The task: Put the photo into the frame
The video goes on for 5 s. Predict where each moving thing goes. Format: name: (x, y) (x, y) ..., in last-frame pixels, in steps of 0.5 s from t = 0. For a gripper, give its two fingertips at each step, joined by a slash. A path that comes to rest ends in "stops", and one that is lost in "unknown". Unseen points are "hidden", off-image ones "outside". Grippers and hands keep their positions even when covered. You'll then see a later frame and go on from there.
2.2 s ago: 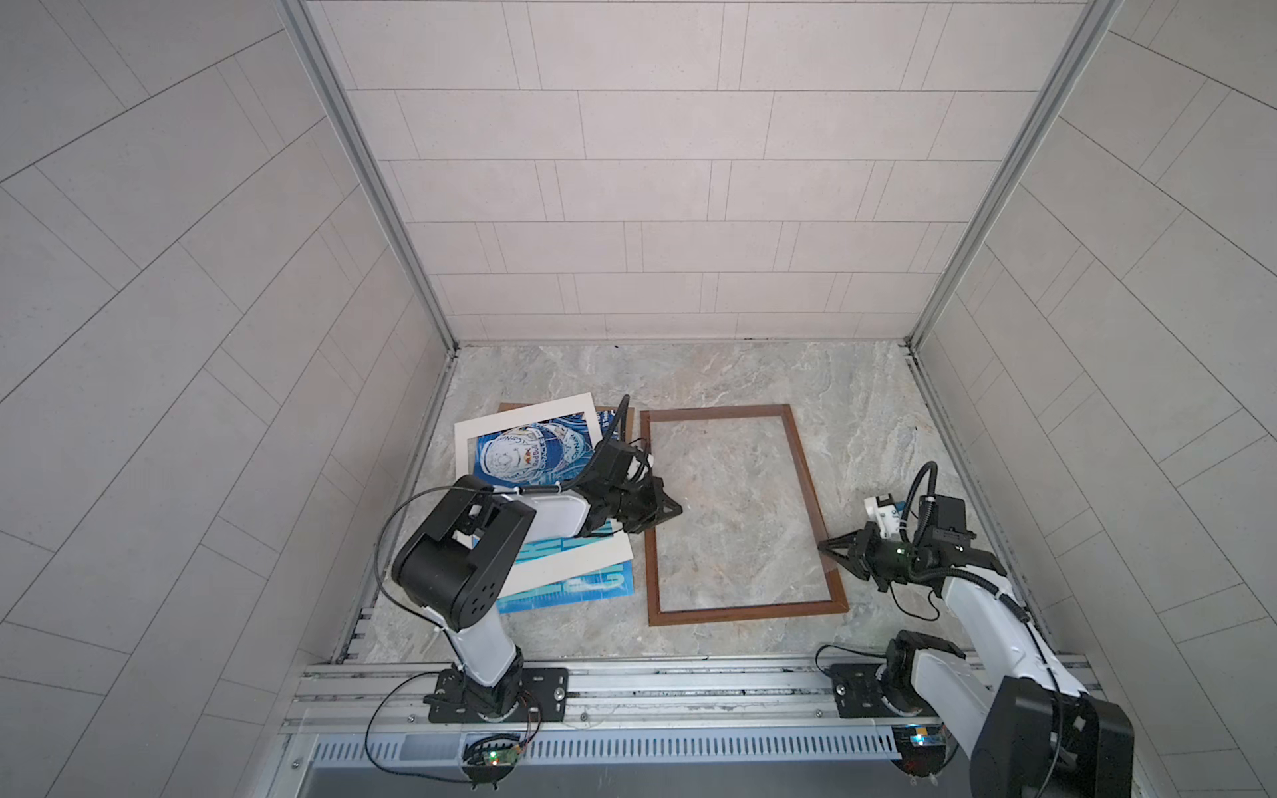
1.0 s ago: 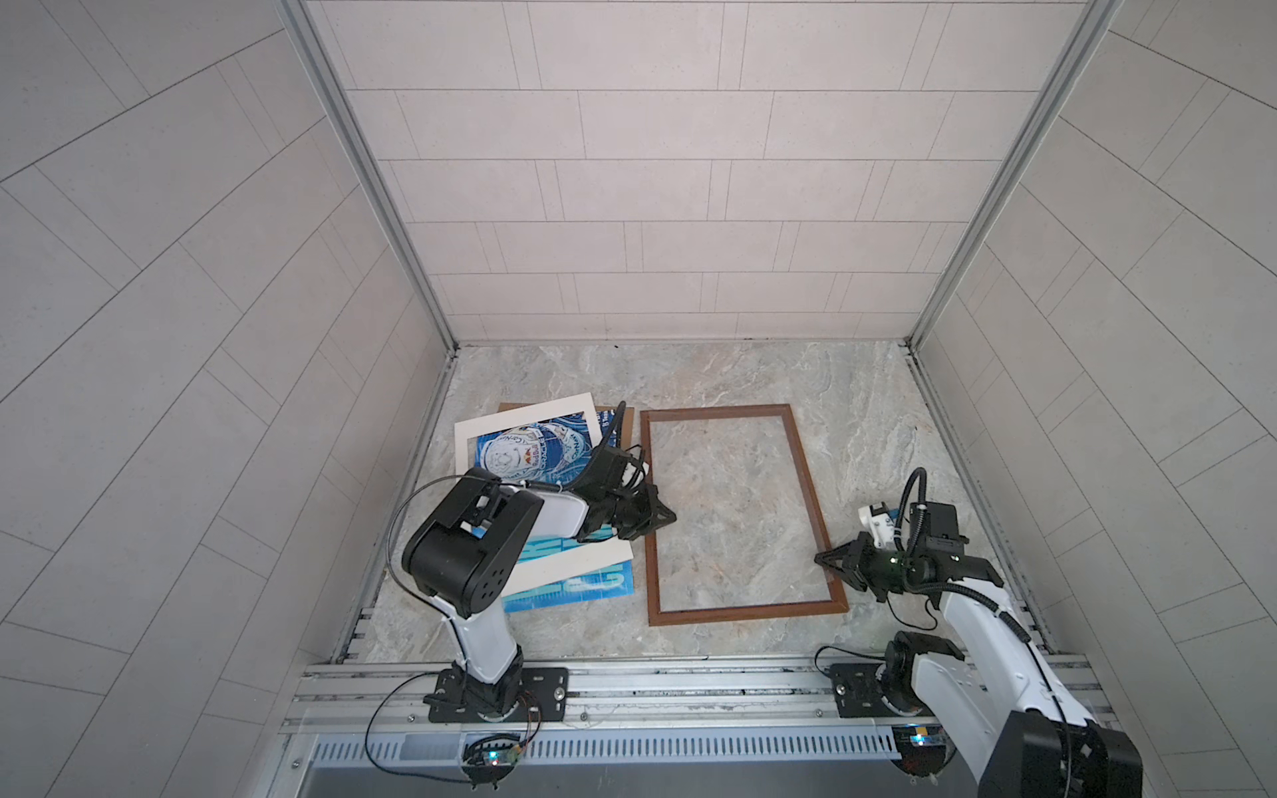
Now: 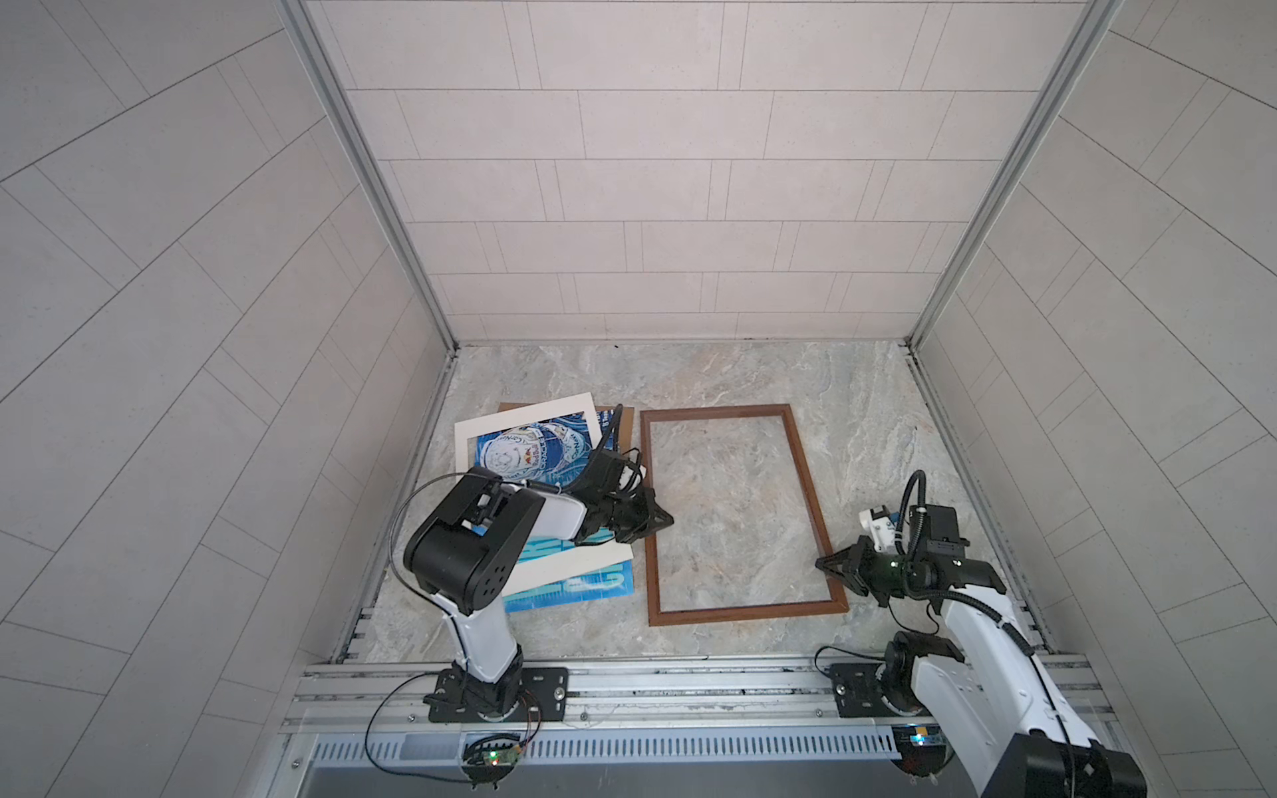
clear plastic sheet: (734, 511) (734, 511) (734, 511) (734, 511) (735, 510) (739, 507) (743, 505) (744, 502) (742, 497) (728, 499) (750, 431)
left gripper: (674, 519)/(672, 523) (674, 519)/(672, 523) (674, 518)/(672, 523) (674, 517)/(672, 523) (678, 514)/(676, 520) (683, 513)/(681, 517) (685, 507)/(683, 512) (686, 498)/(684, 504) (684, 490)/(682, 496) (670, 495)/(668, 501) (708, 363)/(706, 369)
right gripper: (814, 561)/(816, 567) (812, 551)/(814, 557) (813, 549)/(815, 555) (814, 547)/(816, 553) (814, 546)/(816, 552) (816, 545)/(818, 551) (817, 540)/(819, 547) (816, 531)/(818, 539) (811, 535)/(813, 542) (796, 535)/(800, 541) (828, 485)/(832, 493)

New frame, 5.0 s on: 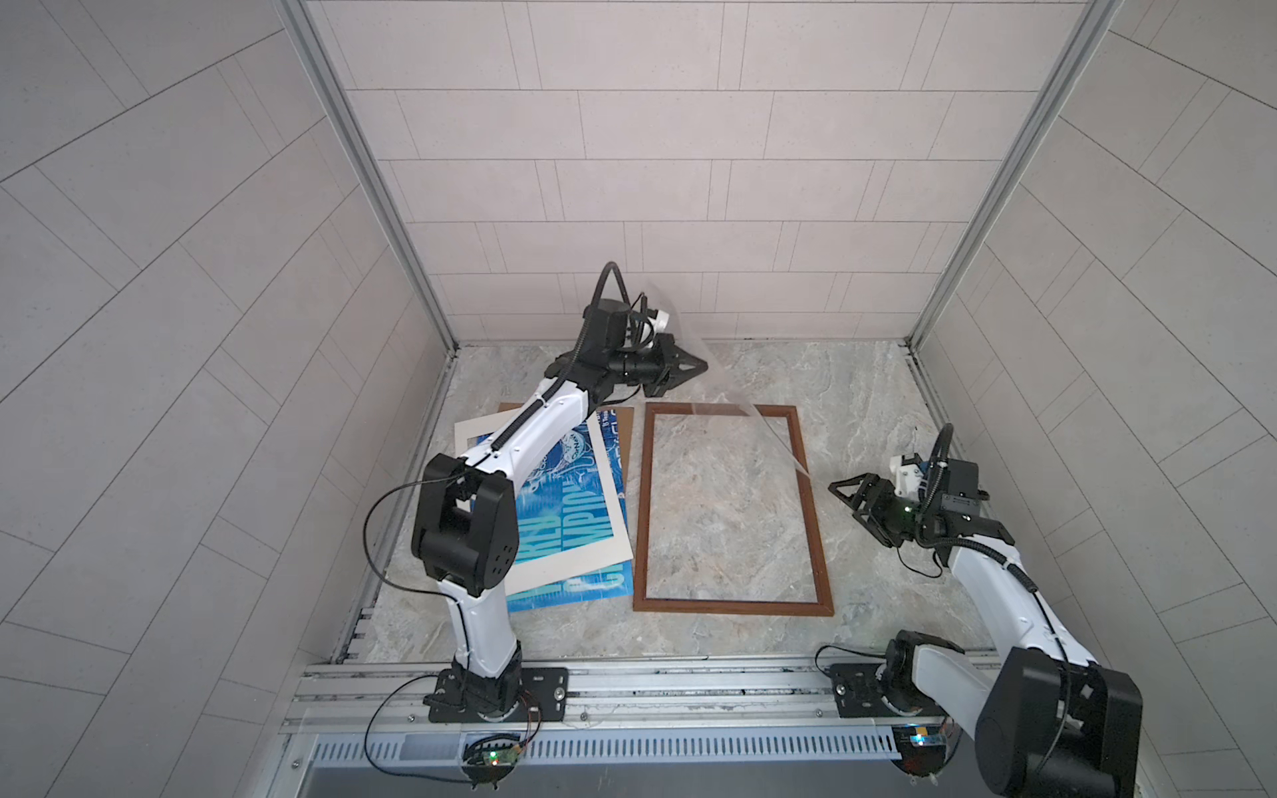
clear plastic sheet: (750, 431) (780, 441) (760, 477) (751, 492) (747, 495) (740, 499) (734, 502) (729, 503) (730, 494) stops
left gripper: (708, 363)/(706, 369) (722, 409)/(720, 415) (701, 459)/(699, 465) (692, 482)/(690, 488) (689, 488)/(687, 494) (682, 494)/(680, 500) (676, 500)/(674, 506) (671, 501)/(669, 507) (675, 485)/(673, 491) (680, 468)/(678, 474) (682, 470)/(680, 476)
right gripper: (828, 485)/(832, 493) (866, 493)/(872, 527) (839, 513)/(853, 547) (825, 519)/(840, 547) (819, 519)/(830, 538) (812, 529)/(820, 544) (805, 540)/(810, 550) (800, 545)/(802, 552) (800, 530)/(802, 537) (800, 514)/(802, 522) (798, 509)/(800, 515)

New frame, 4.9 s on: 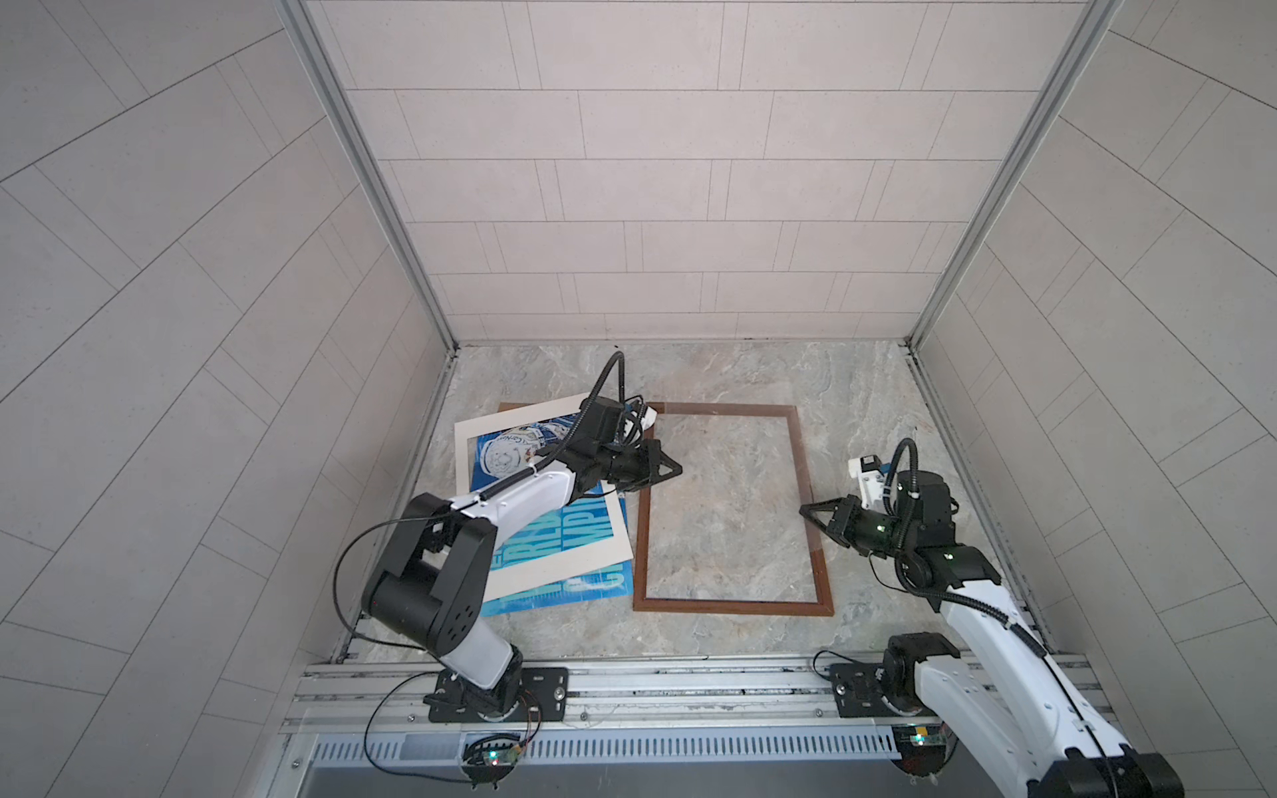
left gripper: (682, 467)/(680, 473) (678, 481)/(676, 487) (675, 491)/(673, 497) (674, 496)/(672, 502) stops
right gripper: (798, 507)/(800, 513) (797, 518)/(799, 526) (797, 526)/(799, 533) (798, 531)/(800, 537) (798, 534)/(800, 540) (797, 540)/(799, 546) (798, 543)/(800, 549) (798, 548)/(800, 554) stops

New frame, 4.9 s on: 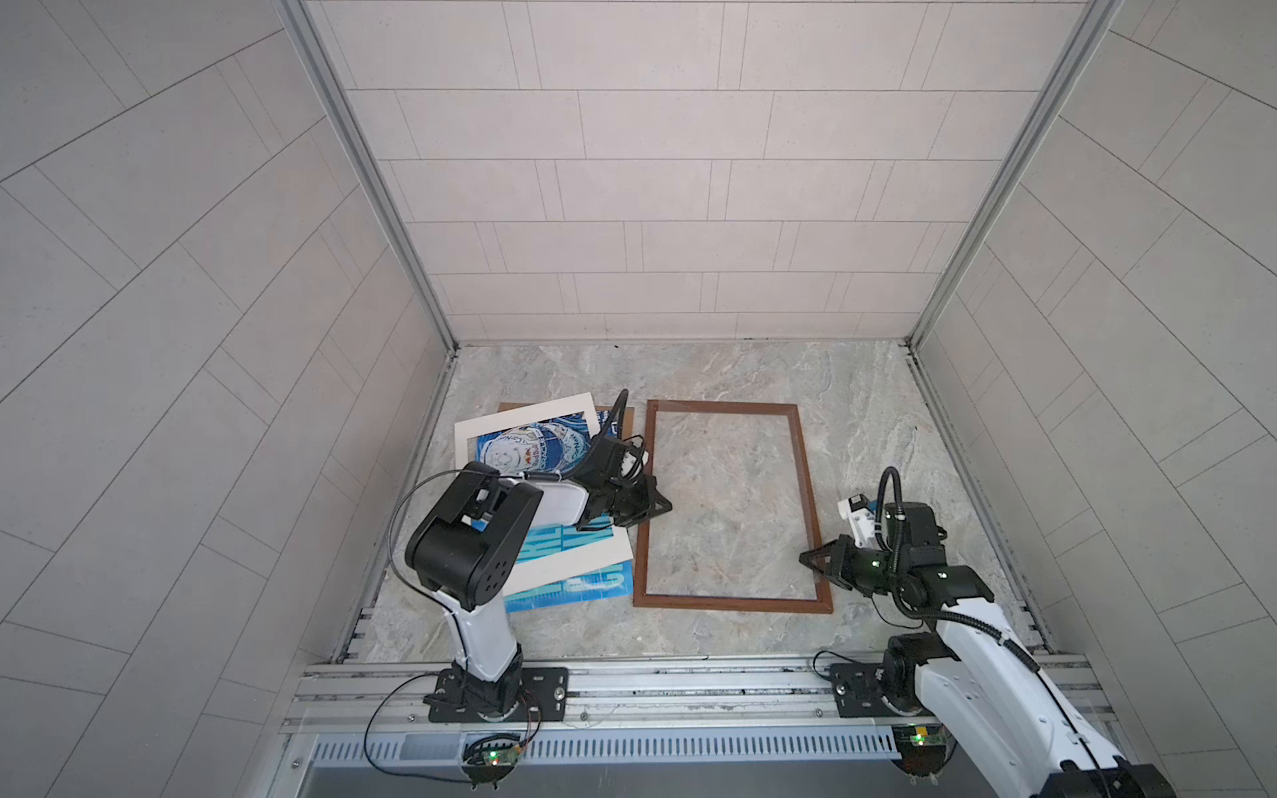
left gripper: (672, 505)/(670, 511) (672, 503)/(670, 509) (671, 503)/(669, 509) (670, 502)/(668, 508) (670, 501)/(668, 507) (670, 501)/(668, 507) (670, 502)/(668, 508) (670, 492)/(671, 501) (655, 489)/(658, 500) (648, 494)/(652, 506) (652, 504)/(655, 515)
right gripper: (800, 555)/(802, 561) (802, 557)/(804, 563) (801, 558)/(803, 565) (804, 556)/(806, 564) (805, 553)/(807, 561) (804, 549)/(806, 557) (802, 549)/(806, 557) (802, 546)/(806, 554) (803, 543)/(810, 556) (803, 534)/(810, 549) (800, 520)/(807, 533)

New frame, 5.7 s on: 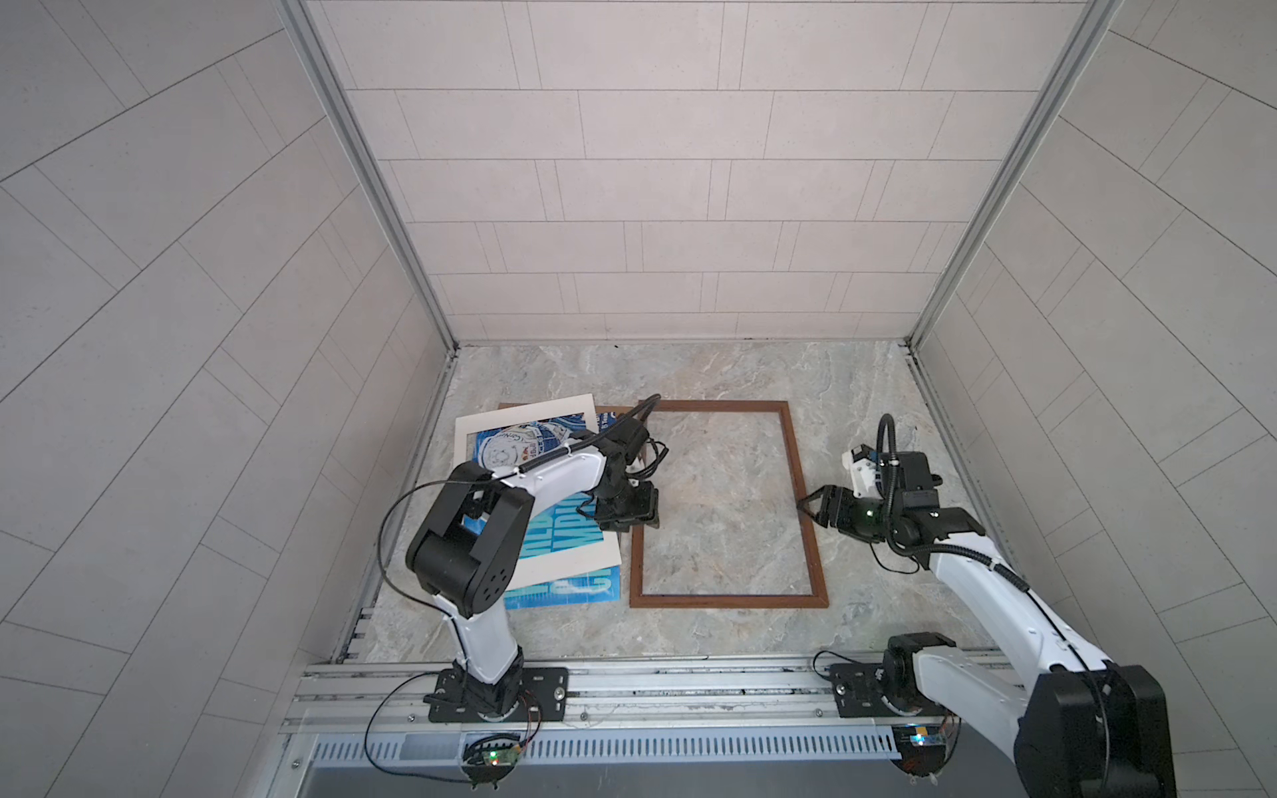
left gripper: (657, 517)/(658, 527) (623, 531)/(620, 543) (590, 544)/(582, 559) (574, 553)/(560, 570) (578, 549)/(566, 567) stops
right gripper: (796, 501)/(802, 511) (720, 520)/(728, 528) (644, 539)/(653, 546) (597, 552)/(607, 560) (593, 554)/(603, 561) (593, 554)/(603, 560) (593, 553)/(603, 559) (597, 551)/(607, 559) (607, 553)/(617, 559) (597, 541)/(607, 549) (597, 541)/(607, 551)

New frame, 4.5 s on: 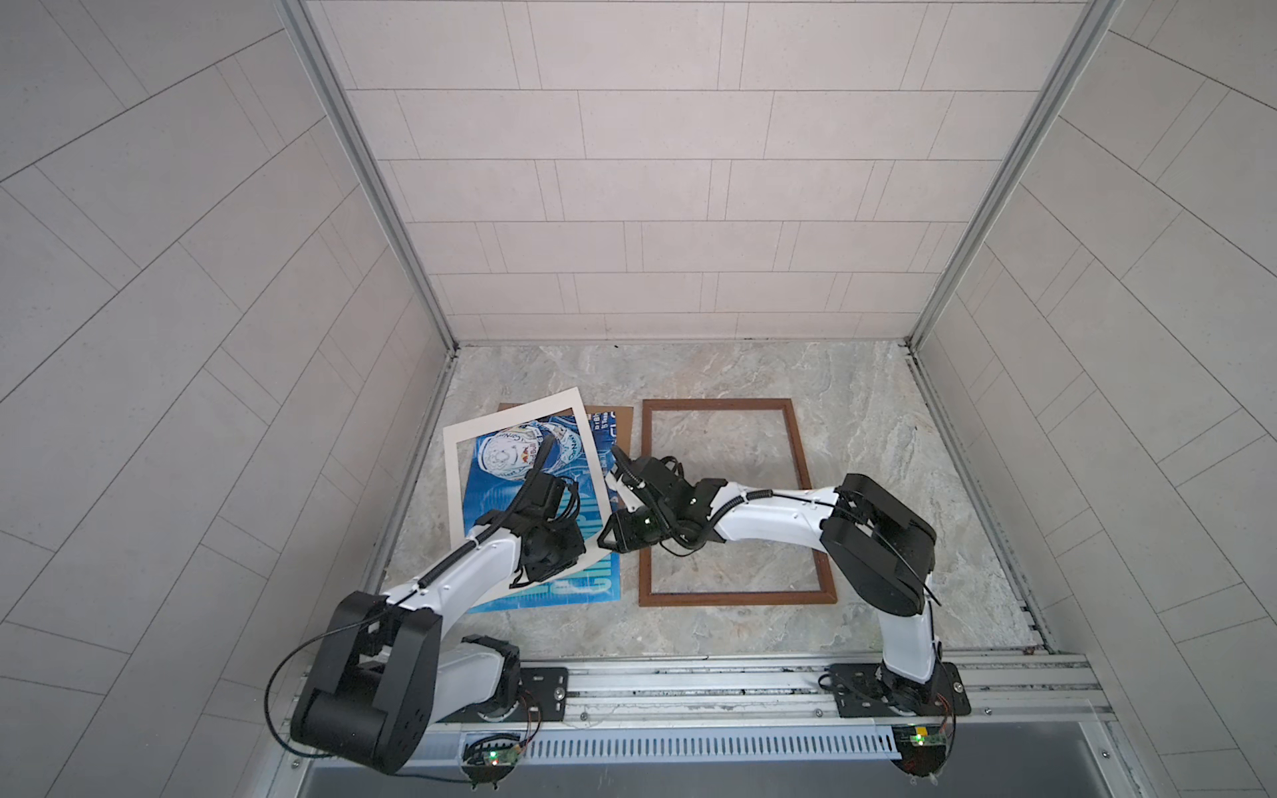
white mat board: (523, 491) (513, 498) (515, 497) (611, 491) (680, 506) (698, 517) (704, 513) (720, 507) (723, 504) stops
left gripper: (583, 549)/(571, 563) (584, 549)/(572, 563) (585, 545)/(573, 561) (589, 519)/(581, 534) (611, 536)/(597, 551) (642, 575)/(619, 593) (652, 555)/(645, 563) (660, 533)/(657, 541) (663, 528)/(659, 536) stops
right gripper: (597, 541)/(607, 549) (597, 541)/(607, 551) (604, 537)/(614, 547) (697, 525)/(704, 533) (766, 553)/(771, 559) (786, 575)/(790, 581) (784, 573)/(788, 581) (780, 571)/(784, 579) (781, 577)/(786, 583) (786, 578)/(794, 588) (798, 557)/(806, 569)

